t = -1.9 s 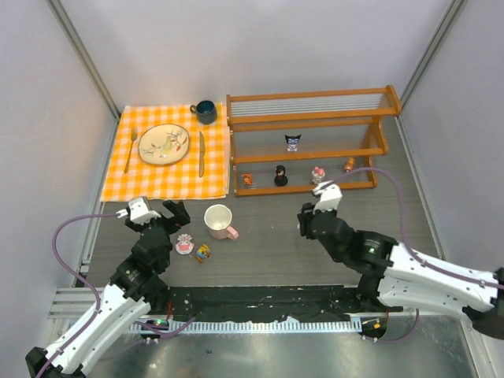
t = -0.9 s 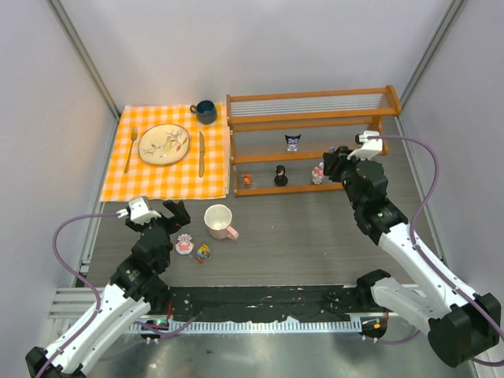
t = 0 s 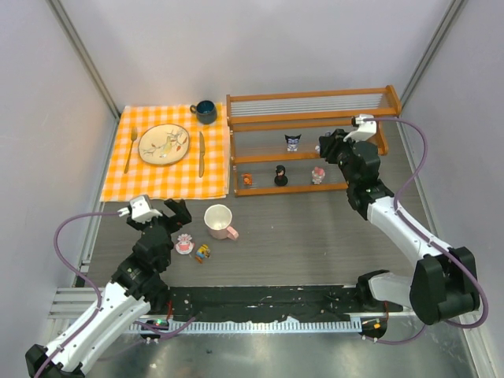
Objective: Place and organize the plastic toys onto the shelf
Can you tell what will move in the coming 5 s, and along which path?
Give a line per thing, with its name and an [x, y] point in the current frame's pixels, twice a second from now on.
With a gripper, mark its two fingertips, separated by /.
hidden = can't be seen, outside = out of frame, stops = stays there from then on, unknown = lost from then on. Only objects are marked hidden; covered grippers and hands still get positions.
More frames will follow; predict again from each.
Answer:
robot's right gripper: [322, 138]/[332, 139] [322, 133]/[331, 134] [319, 135]/[328, 136] [320, 134]/[329, 135] [318, 133]/[327, 134] [317, 132]/[326, 132] [318, 132]/[327, 132] [320, 132]/[329, 133] [315, 132]/[335, 133] [318, 135]/[338, 137] [324, 161]/[343, 165]

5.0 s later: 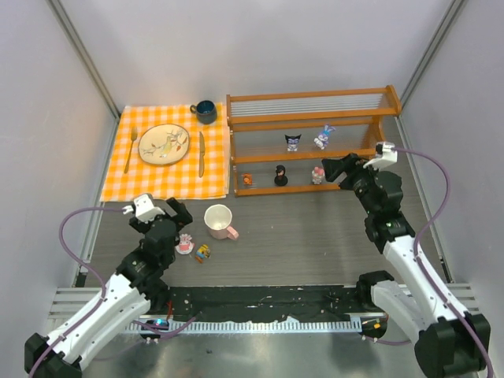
pink and white hooded figurine: [184, 244] [184, 244] [187, 244] [202, 242] [230, 238] [259, 235] hidden hidden [285, 256] stops
robot's left gripper: [156, 215]/[181, 203] [161, 226]/[186, 212] [172, 244]/[195, 229] [186, 241]/[193, 235] [175, 226]/[183, 219] [232, 200]/[242, 199] [285, 247]/[295, 252] [277, 237]/[302, 251] [254, 226]/[282, 236] [238, 218]/[266, 226] [232, 222]/[261, 229]
robot's right gripper: [324, 160]/[343, 164] [327, 183]/[345, 187] [327, 189]/[345, 193] [327, 190]/[345, 194] [327, 191]/[344, 195] [331, 193]/[348, 198] [337, 197]/[355, 203] [335, 200]/[357, 208] [309, 222]/[328, 232] [279, 242]/[293, 241] [273, 240]/[291, 236]

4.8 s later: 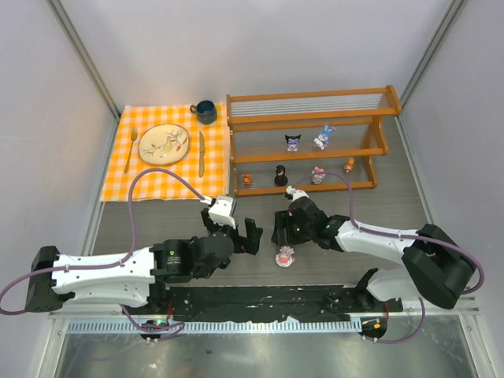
pink and white hooded figurine: [285, 256] [289, 265] [293, 273] stops
robot's left gripper: [233, 221]/[261, 228] [230, 223]/[258, 230] [226, 224]/[254, 229] [237, 233]/[262, 241] [252, 242]/[274, 252] [253, 242]/[275, 252] [251, 240]/[274, 250] [222, 222]/[247, 227] [216, 224]/[242, 228] stops
robot's right gripper: [273, 239]/[290, 236] [281, 245]/[298, 242] [295, 260]/[311, 259] [300, 265]/[314, 266] [304, 269]/[312, 270] [304, 275]/[310, 275] [304, 272]/[313, 272] [286, 267]/[312, 263] [272, 267]/[299, 260] [273, 267]/[300, 260] [280, 270]/[305, 265]

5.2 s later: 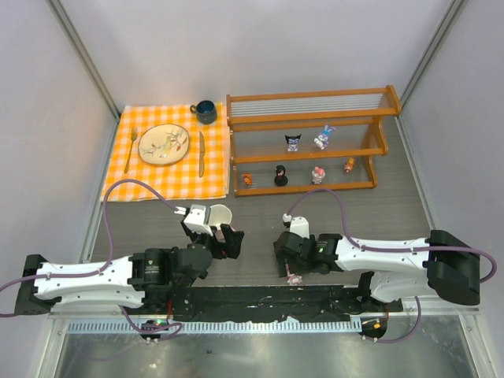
pink and white hooded figurine: [293, 274] [295, 273] [296, 247] hidden hidden hidden [264, 154] [262, 149] [259, 145] [261, 142] [262, 141]
robot's left gripper: [217, 227]/[242, 231] [216, 228]/[242, 232] [213, 226]/[238, 229] [195, 216]/[224, 218] [181, 214]/[210, 214] [177, 217]/[205, 216] stops
robot's right gripper: [281, 270]/[303, 265] [283, 271]/[301, 267] [280, 243]/[299, 239] [294, 197]/[314, 196] [265, 179]/[284, 174] [256, 164]/[277, 159] [252, 153]/[273, 149] [252, 145]/[272, 143] [248, 140]/[268, 138] [250, 136]/[269, 134] [253, 134]/[272, 132]

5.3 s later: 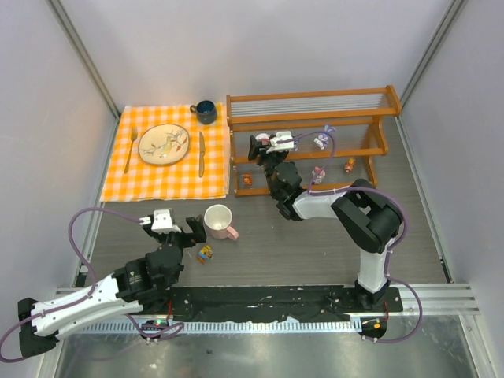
robot's left gripper: [173, 217]/[201, 215] [172, 217]/[200, 214] [172, 217]/[200, 214] [172, 217]/[200, 214] [172, 217]/[200, 214] [171, 216]/[199, 213] [173, 221]/[198, 214] [183, 245]/[204, 237] [187, 257]/[208, 251] [194, 257]/[214, 253] [197, 258]/[211, 254]
robot's right gripper: [253, 136]/[272, 134] [253, 137]/[272, 135] [251, 137]/[273, 135] [251, 139]/[275, 138] [252, 143]/[278, 140] [256, 158]/[283, 153] [260, 196]/[288, 192] [270, 210]/[297, 208] [272, 214]/[298, 212] [275, 218]/[300, 216] [274, 220]/[299, 218]

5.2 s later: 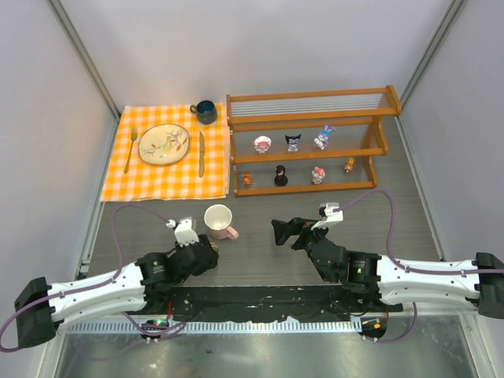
yellow and blue toy figure: [211, 250] [219, 250] [218, 248] [218, 248] [218, 248] [218, 248] [219, 248] [221, 249] [223, 250] [248, 260] [273, 269]
robot's left gripper: [204, 257]/[216, 254] [220, 261]/[229, 261] [204, 254]/[221, 250] [199, 253]/[217, 249] [204, 248]/[219, 243] [200, 254]/[218, 246] [201, 253]/[218, 243] [209, 248]/[223, 239] [214, 247]/[223, 241] [228, 252]/[236, 250] [274, 255]/[283, 258]
robot's right gripper: [273, 221]/[298, 219] [273, 222]/[298, 220] [274, 222]/[299, 220] [278, 223]/[302, 221] [280, 224]/[304, 222] [280, 224]/[305, 223] [281, 224]/[305, 223] [284, 224]/[308, 223] [285, 224]/[309, 224] [290, 224]/[315, 224] [307, 221]/[333, 222]

